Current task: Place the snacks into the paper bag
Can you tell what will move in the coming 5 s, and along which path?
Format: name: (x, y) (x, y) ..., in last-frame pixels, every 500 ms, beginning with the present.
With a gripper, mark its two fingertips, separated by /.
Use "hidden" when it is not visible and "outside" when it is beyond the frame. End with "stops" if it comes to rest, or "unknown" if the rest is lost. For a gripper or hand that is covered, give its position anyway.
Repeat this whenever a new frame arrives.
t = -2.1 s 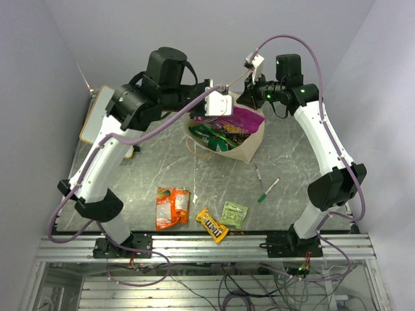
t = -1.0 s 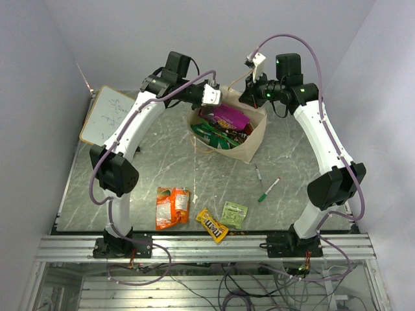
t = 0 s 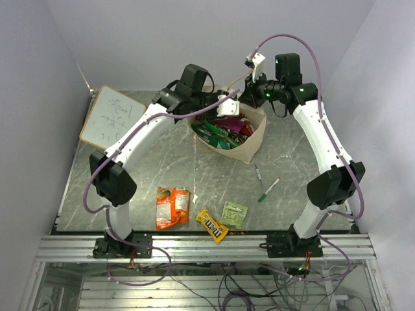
paper bag: (229, 124) (229, 124) (230, 122) (237, 116) (237, 116) (237, 117) (237, 117) (236, 117) (233, 118) (232, 118) (231, 121)
purple snack bag: (227, 122) (226, 121) (226, 118) (230, 109) (229, 109) (228, 110) (228, 110) (227, 110) (224, 111) hidden hidden
yellow M&M's packet: (212, 225) (212, 225) (212, 225) (212, 225) (212, 225) (212, 225) (212, 223) (217, 214) hidden hidden (228, 121)
robot's left gripper: (228, 108)/(227, 117) (221, 111)/(221, 114) (223, 86)/(226, 105) (226, 149)/(220, 171) (214, 214)/(201, 230) (215, 215)/(204, 229) (210, 215)/(204, 223) (228, 191)/(223, 200) (238, 144)/(235, 154) (236, 109)/(237, 120) (230, 96)/(230, 107)
robot's right gripper: (239, 100)/(239, 99) (240, 98)/(241, 98) (245, 93)/(245, 93) (251, 89)/(252, 89) (251, 90)/(252, 90) (250, 92)/(251, 91) (249, 92)/(250, 91) (246, 93)/(247, 93) (242, 95)/(242, 94) (239, 97)/(240, 96) (238, 97)/(239, 97)

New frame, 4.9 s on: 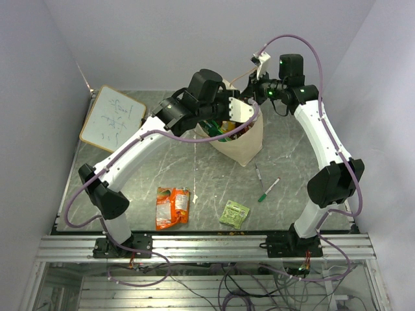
yellow M&M's packet: (227, 121) (231, 118) (231, 115) (233, 115) (235, 113) (235, 113) (235, 113) (235, 113) (235, 114) hidden hidden
light green packet: (235, 214) (235, 214) (235, 214) (235, 214) hidden hidden hidden hidden (257, 141) (234, 100) (238, 101)
robot's left gripper: (230, 97)/(230, 108) (229, 97)/(229, 109) (238, 119)/(238, 137) (245, 192)/(235, 210) (242, 211)/(231, 226) (236, 215)/(230, 224) (230, 215)/(230, 216) (235, 204)/(235, 204) (248, 157)/(248, 157) (227, 110)/(227, 110) (228, 108)/(228, 108)

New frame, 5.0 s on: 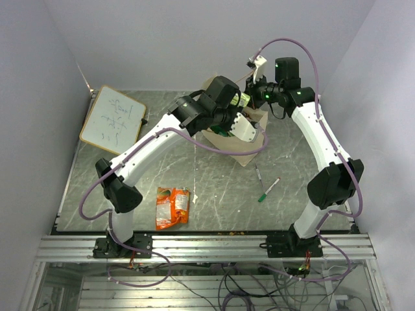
light green packet: (238, 101) (241, 108) (242, 113) (237, 126) stops
robot's left gripper: (228, 109)/(228, 109) (232, 119)/(232, 119) (238, 109)/(234, 120) (234, 90)/(232, 113) (215, 99)/(217, 125) (182, 139)/(184, 160) (157, 170)/(162, 186) (158, 178)/(163, 191) (159, 183)/(163, 196) (163, 186)/(166, 193) (167, 190)/(167, 190)

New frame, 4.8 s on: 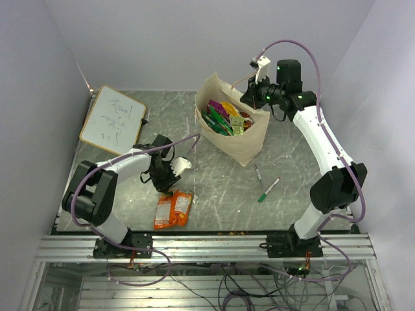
orange snack bag: (173, 209) (176, 203) (178, 189) (175, 179) (175, 179) (179, 182) (182, 183) (176, 186) (167, 190) stops
robot's left gripper: (165, 188)/(167, 192) (167, 188)/(167, 188) (168, 170)/(168, 170) (169, 165)/(169, 165) (174, 170)/(174, 170) (179, 171)/(180, 176) (182, 174)/(184, 185) (179, 174)/(181, 188) (159, 163)/(167, 176) (154, 173)/(160, 186) (159, 182)/(162, 187)

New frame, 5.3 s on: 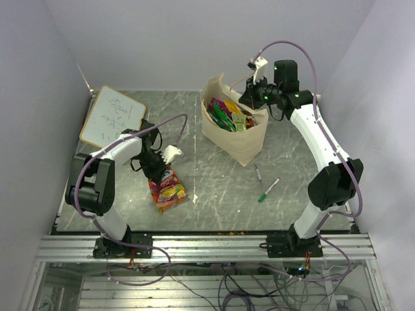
purple snack bag: (222, 110) (222, 110) (220, 111) (217, 114) (216, 115) hidden hidden hidden hidden hidden hidden
yellow M&M's packet: (235, 112) (234, 113) (232, 115) (229, 117) (228, 119) hidden hidden hidden hidden (237, 125) (240, 123)
light green packet: (239, 123) (238, 124) (235, 127) (231, 132) (230, 133) (230, 133) (232, 135) hidden (233, 135) (230, 135) (234, 131)
orange snack bag: (167, 189) (164, 162) (159, 103) (193, 74) (225, 91) (225, 105) (226, 112) (231, 118) (228, 121) (224, 124) (224, 123)
robot's left gripper: (159, 183)/(159, 183) (157, 156)/(157, 156) (143, 100)/(143, 100) (182, 71)/(182, 71) (214, 85)/(214, 85) (216, 96)/(216, 96) (218, 107)/(218, 107) (222, 117)/(221, 119) (227, 112)/(223, 127) (231, 108)/(233, 118) (233, 115)/(235, 123)

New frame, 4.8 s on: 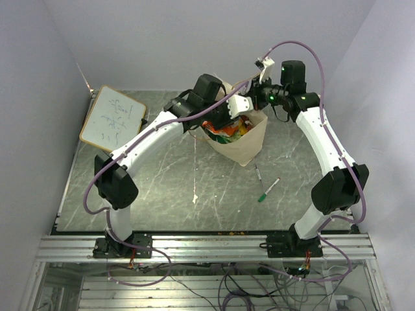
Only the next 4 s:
paper bag: (233, 121) (238, 117) stops
yellow M&M's packet: (240, 125) (242, 118) (242, 112) stops
light green packet: (232, 135) (237, 123) hidden hidden hidden hidden hidden hidden hidden
orange snack bag: (222, 126) (228, 117) (231, 110) stops
robot's left gripper: (232, 118)/(234, 124) (234, 100)/(241, 117) (225, 61)/(241, 82) (197, 54)/(218, 73) (156, 58)/(181, 72) (127, 87)/(152, 93) (116, 99)/(141, 103) (113, 103)/(139, 108) (103, 111)/(130, 115)
robot's right gripper: (240, 101)/(241, 101) (250, 94)/(251, 93) (258, 88)/(259, 87) (259, 85)/(261, 84) (255, 82)/(270, 77) (269, 81)/(293, 72) (282, 108)/(309, 102) (288, 110)/(315, 106) (306, 112)/(336, 111)

